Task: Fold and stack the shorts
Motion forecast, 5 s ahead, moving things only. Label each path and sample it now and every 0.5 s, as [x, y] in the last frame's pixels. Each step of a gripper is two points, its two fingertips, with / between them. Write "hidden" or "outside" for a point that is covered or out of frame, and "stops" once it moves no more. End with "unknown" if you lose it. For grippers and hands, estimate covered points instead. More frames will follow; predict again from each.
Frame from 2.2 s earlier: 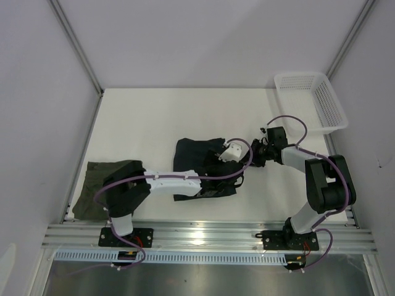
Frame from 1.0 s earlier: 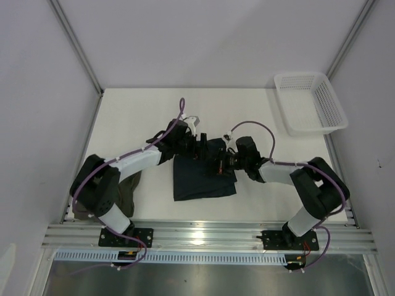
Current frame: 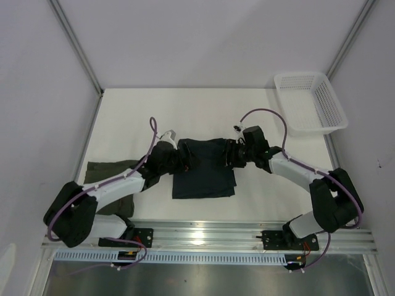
dark navy shorts: [203, 169] [203, 169] [203, 169] [203, 169] [205, 166] [208, 173] [212, 189] [212, 189] [212, 189] [208, 188] [204, 185]
robot's left gripper: [185, 165]/[200, 160] [171, 139]/[189, 134] [157, 149]/[177, 145] [150, 154]/[171, 151] [148, 154]/[169, 151] [152, 154]/[172, 150] [172, 155]/[190, 155] [177, 171]/[193, 172] [181, 177]/[195, 177] [186, 176]/[190, 176] [189, 175]/[189, 175]
robot's right gripper: [216, 164]/[223, 164] [211, 192]/[225, 202] [207, 188]/[216, 202] [200, 185]/[207, 197] [206, 185]/[207, 187] [204, 189]/[204, 189] [234, 191]/[242, 193] [231, 187]/[244, 191] [231, 190]/[240, 194] [230, 193]/[234, 194] [225, 192]/[225, 192]

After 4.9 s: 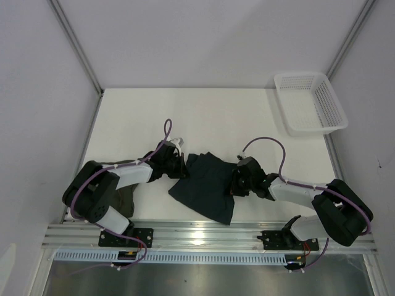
dark navy shorts: [206, 187] [188, 173] [147, 166] [127, 173] [110, 179] [105, 179] [103, 179] [106, 186] stops
robot's left gripper: [189, 175]/[189, 175] [177, 156]/[177, 156] [131, 152]/[131, 152] [97, 163]/[97, 163] [84, 173]/[84, 173] [79, 173]/[79, 173] [77, 169]/[77, 169] [71, 187]/[83, 168] [72, 179]/[84, 159] [76, 159]/[89, 141] [78, 159]/[91, 141]
robot's right gripper: [225, 192]/[225, 192] [207, 178]/[207, 178] [166, 168]/[166, 168] [136, 178]/[136, 178] [127, 180]/[127, 180] [122, 180]/[122, 180] [118, 176]/[118, 176] [132, 190]/[132, 189] [140, 184]/[150, 183] [117, 166]/[124, 166] [112, 179]/[118, 180]

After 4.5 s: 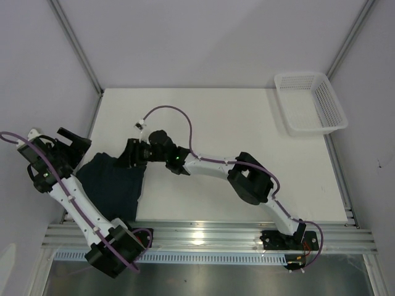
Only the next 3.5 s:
robot's left gripper: [77, 159]/[89, 141] [78, 159]/[91, 141] [84, 159]/[96, 141] [103, 167]/[104, 152] [104, 169]/[102, 155] [103, 133]/[114, 122] [149, 146]/[164, 141] [153, 166]/[168, 166]
robot's right gripper: [114, 166]/[121, 165] [111, 178]/[117, 180] [122, 157]/[129, 158] [145, 140]/[148, 139] [152, 151]/[157, 151] [173, 132]/[185, 127] [239, 145]/[259, 143] [254, 169]/[274, 172]

